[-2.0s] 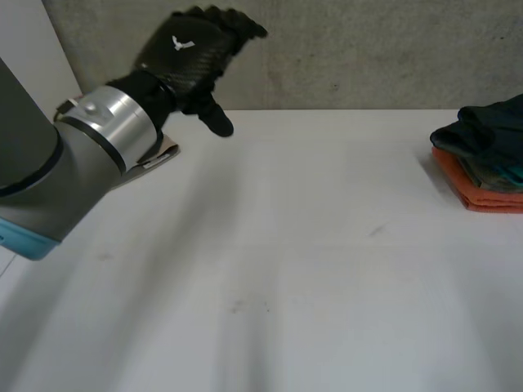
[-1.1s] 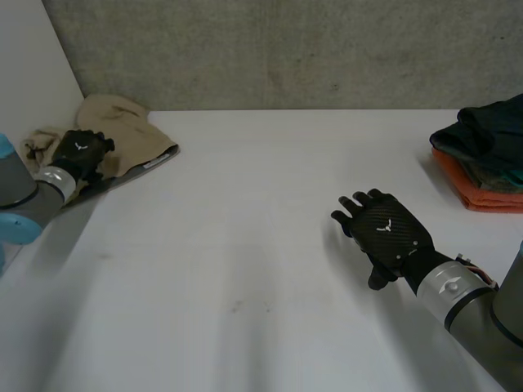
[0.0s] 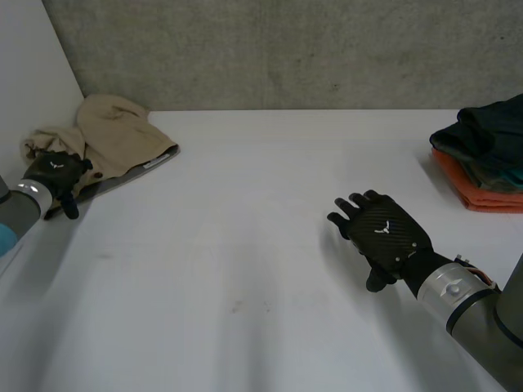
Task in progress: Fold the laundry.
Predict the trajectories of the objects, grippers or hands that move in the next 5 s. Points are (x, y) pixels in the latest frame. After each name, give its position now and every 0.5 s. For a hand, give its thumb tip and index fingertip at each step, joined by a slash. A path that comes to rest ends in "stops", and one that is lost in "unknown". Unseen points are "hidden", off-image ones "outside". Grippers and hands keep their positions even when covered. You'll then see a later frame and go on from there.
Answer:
khaki shorts: (101, 148) (101, 148) (101, 146) (104, 146) (106, 146) (108, 148) (110, 150) (129, 151) (239, 169) (315, 224) (315, 215)
left robot hand: (74, 216)/(90, 166) (70, 207)/(83, 167) (47, 185)/(56, 159) (76, 178)/(78, 148) (105, 171)/(100, 137) (127, 174)/(129, 138) (148, 180)/(159, 143) (156, 172)/(158, 155) (290, 139)/(301, 96) (360, 206)/(389, 119) (282, 176)/(302, 116)
right robot hand: (372, 287)/(330, 216) (370, 287)/(328, 217) (369, 290)/(327, 220) (372, 287)/(331, 217) (375, 283)/(334, 213) (403, 263)/(373, 192) (436, 239)/(420, 167) (434, 248)/(417, 176) (443, 241)/(429, 169) (449, 229)/(437, 159) (435, 184)/(417, 126)

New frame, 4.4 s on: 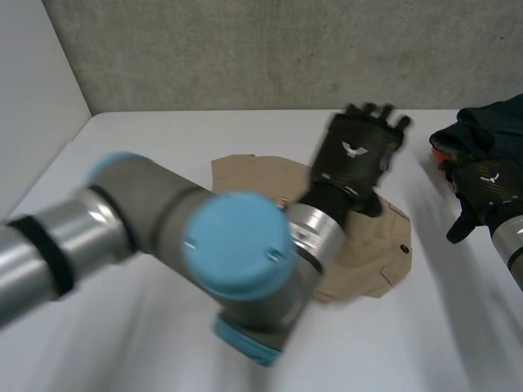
khaki shorts: (315, 226) (315, 217) (315, 208) (307, 212) (278, 262) (278, 263) stops
left robot hand: (376, 212)/(407, 120) (298, 182)/(320, 117) (219, 153)/(232, 113) (165, 134)/(171, 115) (194, 155)/(201, 137) (181, 167)/(187, 147) (182, 165)/(188, 146) (194, 160)/(198, 140) (197, 157)/(201, 136) (182, 166)/(186, 145) (174, 172)/(178, 151)
right robot hand: (452, 238)/(441, 166) (438, 193)/(421, 133) (424, 148)/(402, 100) (405, 131)/(379, 85) (352, 241)/(324, 167) (268, 380)/(214, 306) (260, 366)/(209, 318) (320, 320)/(280, 258) (365, 275)/(336, 206) (357, 215)/(338, 164) (351, 208)/(337, 171)

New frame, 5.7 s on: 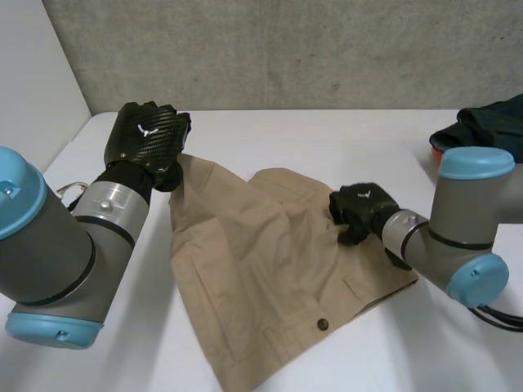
khaki shorts: (274, 263) (273, 262) (272, 261) (272, 261) (271, 260) (270, 261) (270, 261) (270, 261) (269, 261) (292, 225) (288, 198)
left robot hand: (178, 175)/(181, 154) (178, 167)/(180, 147) (178, 163)/(178, 144) (177, 163)/(177, 144) (170, 158)/(169, 138) (168, 162)/(168, 142) (169, 166)/(169, 146) (169, 168)/(170, 148) (170, 169)/(171, 149) (168, 163)/(168, 144) (202, 212)/(204, 192)
right robot hand: (343, 239)/(336, 220) (374, 246)/(360, 202) (383, 235)/(371, 197) (380, 212)/(374, 201) (351, 214)/(348, 205) (359, 214)/(357, 205) (381, 238)/(370, 216) (405, 279)/(380, 235) (400, 273)/(380, 241) (400, 183)/(390, 161) (361, 163)/(347, 114)

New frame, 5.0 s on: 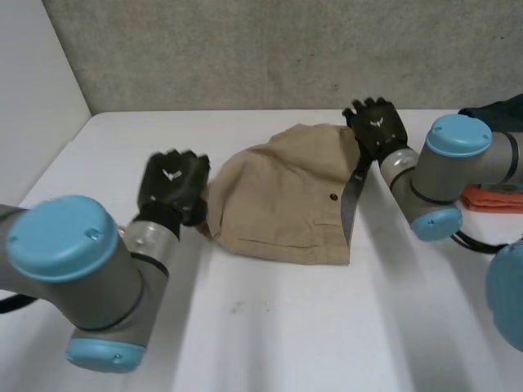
khaki shorts: (288, 198) (286, 192) (283, 176) (273, 173) (274, 183) (320, 191) (301, 74) (277, 194) (265, 204) (253, 213) (255, 219)
left robot hand: (202, 212)/(204, 192) (195, 162)/(195, 141) (197, 127)/(194, 107) (192, 125)/(189, 105) (187, 146)/(187, 128) (198, 159)/(203, 144) (169, 43)/(171, 39) (175, 251)/(185, 227) (173, 234)/(182, 211) (172, 216)/(179, 195) (180, 199)/(186, 179)
right robot hand: (361, 163)/(347, 114) (354, 297)/(334, 224) (320, 262)/(311, 221) (331, 244)/(322, 206) (383, 188)/(371, 169) (400, 165)/(384, 148) (393, 44)/(383, 40) (356, 252)/(340, 230) (355, 254)/(340, 231) (354, 256)/(341, 232) (358, 249)/(346, 225)

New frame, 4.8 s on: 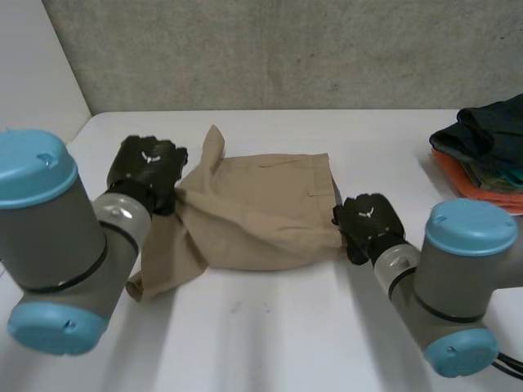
khaki shorts: (245, 219) (270, 220) (294, 222) (304, 219) (304, 215) (325, 220) (345, 229) (320, 229) (294, 229) stops
left robot hand: (171, 206)/(177, 185) (193, 188)/(200, 169) (216, 170)/(222, 153) (223, 163)/(235, 120) (220, 183)/(237, 111) (218, 212)/(232, 133) (225, 209)/(241, 131) (252, 208)/(270, 138) (278, 207)/(300, 144) (282, 218)/(318, 152) (287, 230)/(336, 159)
right robot hand: (353, 257)/(341, 233) (366, 235)/(354, 213) (378, 214)/(367, 193) (389, 203)/(376, 160) (398, 224)/(385, 174) (436, 253)/(425, 229) (463, 244)/(449, 214) (402, 231)/(389, 181) (341, 217)/(330, 149) (331, 252)/(314, 179) (321, 286)/(299, 209)

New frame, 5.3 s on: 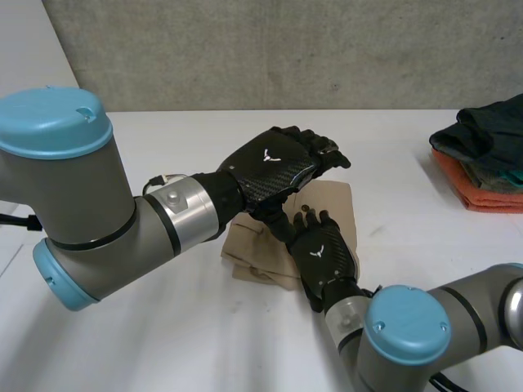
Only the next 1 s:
right robot hand: (315, 307)/(289, 227) (306, 283)/(285, 213) (306, 261)/(288, 206)

